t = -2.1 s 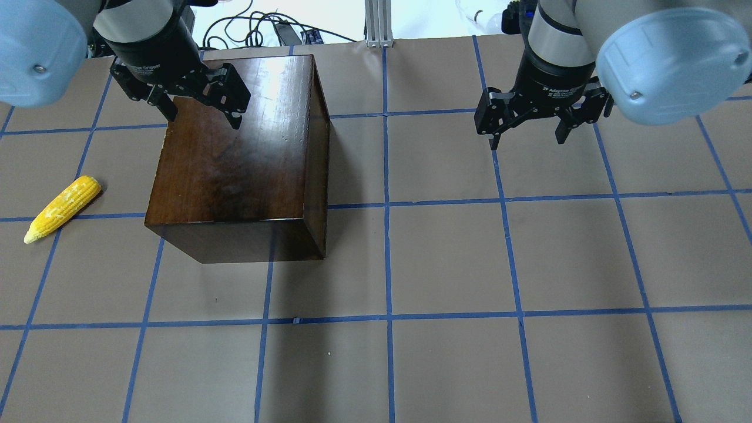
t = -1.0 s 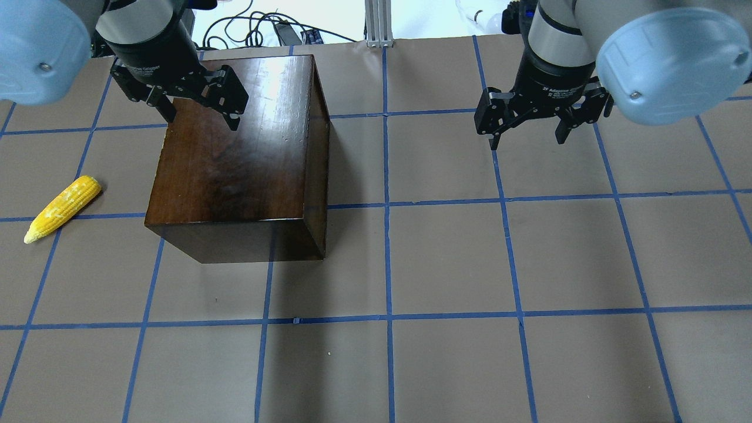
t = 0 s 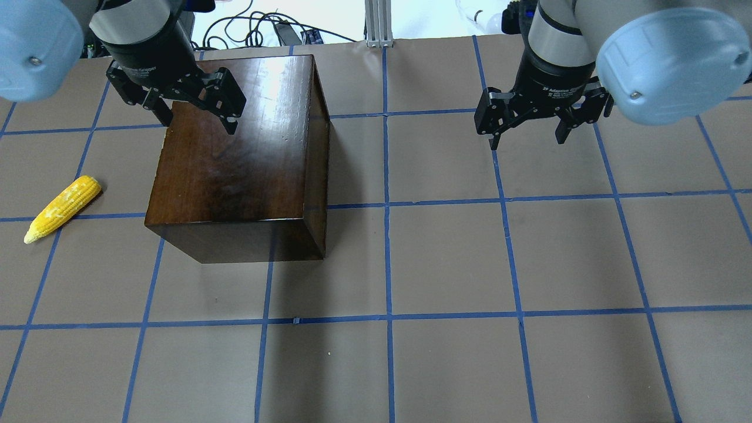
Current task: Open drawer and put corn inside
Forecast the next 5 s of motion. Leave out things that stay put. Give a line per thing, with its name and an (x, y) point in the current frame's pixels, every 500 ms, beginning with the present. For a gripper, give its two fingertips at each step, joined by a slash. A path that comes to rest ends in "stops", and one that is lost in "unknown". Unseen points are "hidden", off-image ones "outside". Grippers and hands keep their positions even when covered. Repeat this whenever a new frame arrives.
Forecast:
robot's left gripper: (172, 121)/(231, 128) (143, 118)/(198, 124) (96, 127)/(146, 127) (89, 137)/(132, 140) (92, 149)/(132, 151) (109, 152)/(146, 152) (114, 156)/(150, 155) (122, 158)/(156, 155) (129, 161)/(163, 156) (131, 165)/(166, 159) (134, 167)/(168, 161)

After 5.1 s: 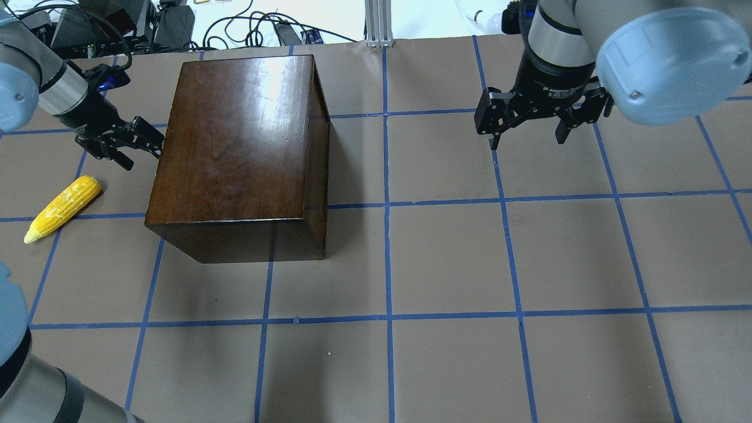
wooden drawer: hidden hidden hidden (205, 157) (189, 157) (184, 157) (179, 158) (172, 159) (163, 160) stops
robot's left gripper: (134, 167)/(168, 161) (135, 168)/(169, 162) (132, 162)/(166, 158) (115, 164)/(148, 159) (103, 166)/(137, 160) (98, 165)/(132, 159) (97, 164)/(131, 158) (84, 168)/(118, 161) (79, 168)/(113, 162) stops

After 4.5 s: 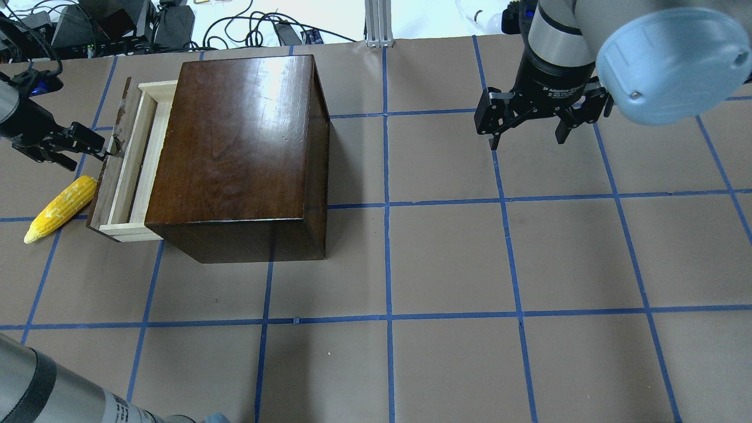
yellow corn cob: (63, 208) (63, 208) (63, 208) (63, 208) (63, 208) (63, 208) (63, 208) (61, 206) (58, 202) (48, 189) (35, 157)
robot's left gripper: (77, 167)/(111, 161) (74, 166)/(109, 160) (56, 165)/(91, 165) (30, 178)/(57, 191) (38, 187)/(56, 208) (47, 191)/(61, 214) (51, 197)/(65, 219) (58, 202)/(67, 217) (58, 202)/(62, 209) (45, 189)/(49, 195) (18, 157)/(23, 164)

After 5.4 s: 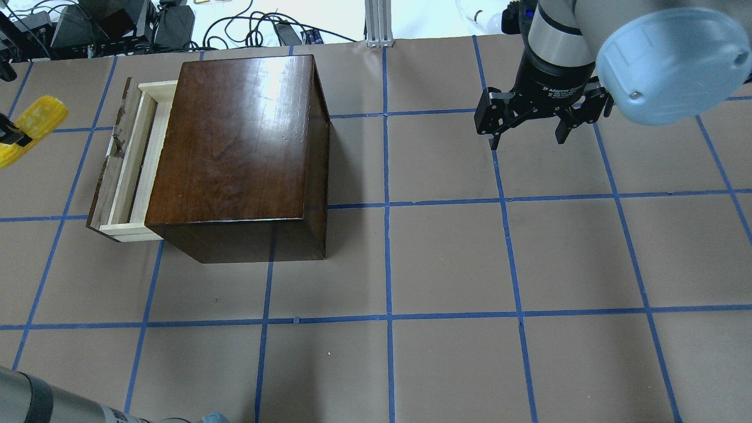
yellow corn cob: (26, 133) (66, 110) (105, 114) (131, 132) (134, 141) (141, 160) (147, 179) stops
robot's left gripper: (24, 128)/(31, 135) (57, 107)/(68, 111) (102, 115)/(113, 117) (126, 134)/(136, 134) (133, 150)/(143, 150) (130, 154)/(147, 154) (112, 147)/(150, 148) (108, 142)/(147, 143) (95, 127)/(140, 129) (128, 110)/(181, 113) (162, 117)/(220, 124)

